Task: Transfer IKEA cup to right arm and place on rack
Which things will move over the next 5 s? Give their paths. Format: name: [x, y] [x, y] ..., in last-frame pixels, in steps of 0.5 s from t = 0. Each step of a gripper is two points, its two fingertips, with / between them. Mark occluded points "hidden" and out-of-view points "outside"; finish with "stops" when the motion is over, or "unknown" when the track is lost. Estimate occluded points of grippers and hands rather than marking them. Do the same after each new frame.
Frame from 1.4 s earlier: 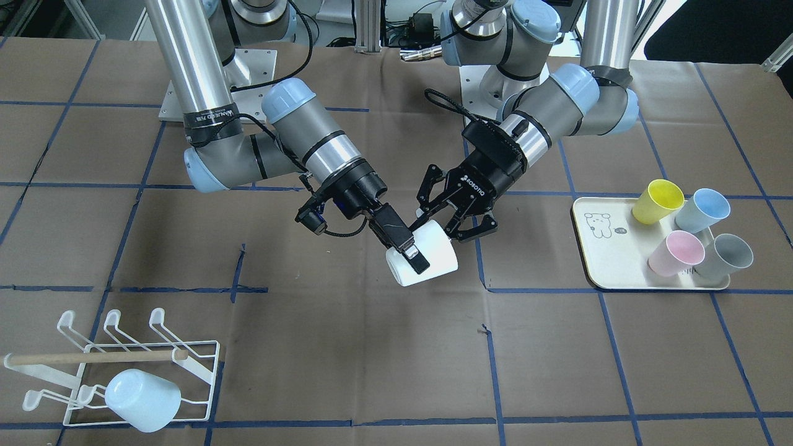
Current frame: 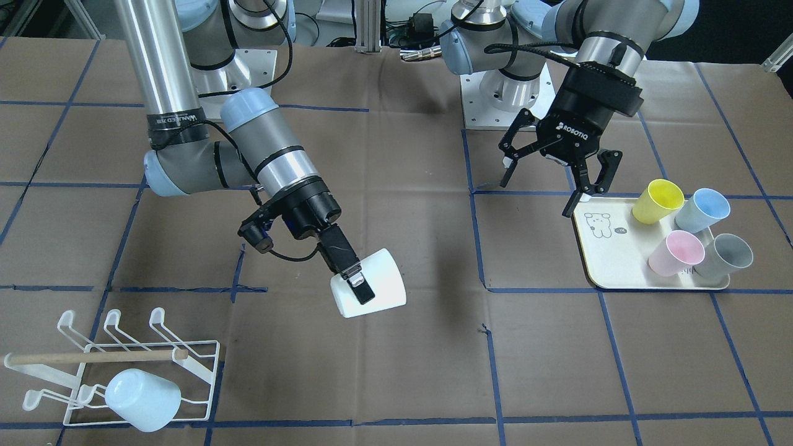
white cup: [368, 284] [265, 311] [162, 338] [58, 364] [39, 379] [32, 392] [25, 405] [32, 409] [44, 409] [53, 409] [54, 408]
robot's left gripper: [569, 212]/[511, 185] [602, 208]/[540, 186] [606, 190]/[543, 182] [585, 177]/[525, 178] [569, 180]/[510, 179] [568, 180]/[509, 179] [561, 180]/[503, 177] [573, 183]/[514, 178] stops
robot's right gripper: [358, 304]/[354, 306] [289, 326]/[267, 337] [209, 345]/[164, 360] [92, 371]/[33, 381] [32, 396]/outside [18, 411]/outside [32, 416]/outside [41, 410]/outside [47, 404]/outside [46, 398]/outside [28, 386]/outside

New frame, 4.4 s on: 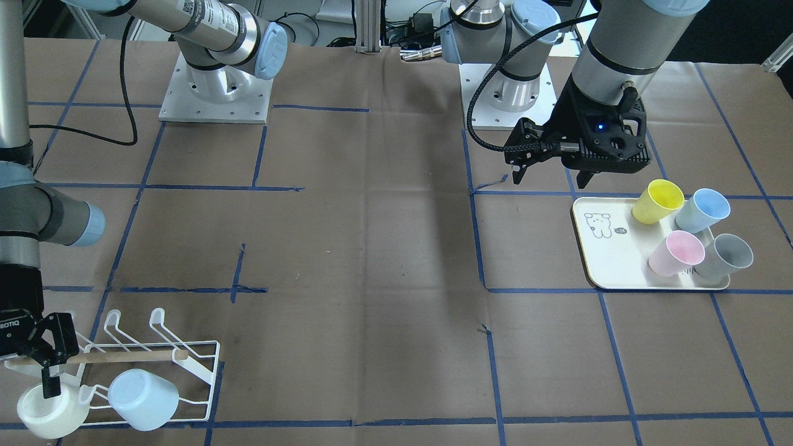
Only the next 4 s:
robot's right gripper: [49, 398]/outside [31, 390]/outside [24, 355]/outside [117, 292]/[55, 302] [199, 221]/[138, 232] [211, 166]/[151, 171] [239, 154]/[181, 158] [255, 147]/[198, 153] [256, 145]/[199, 151]

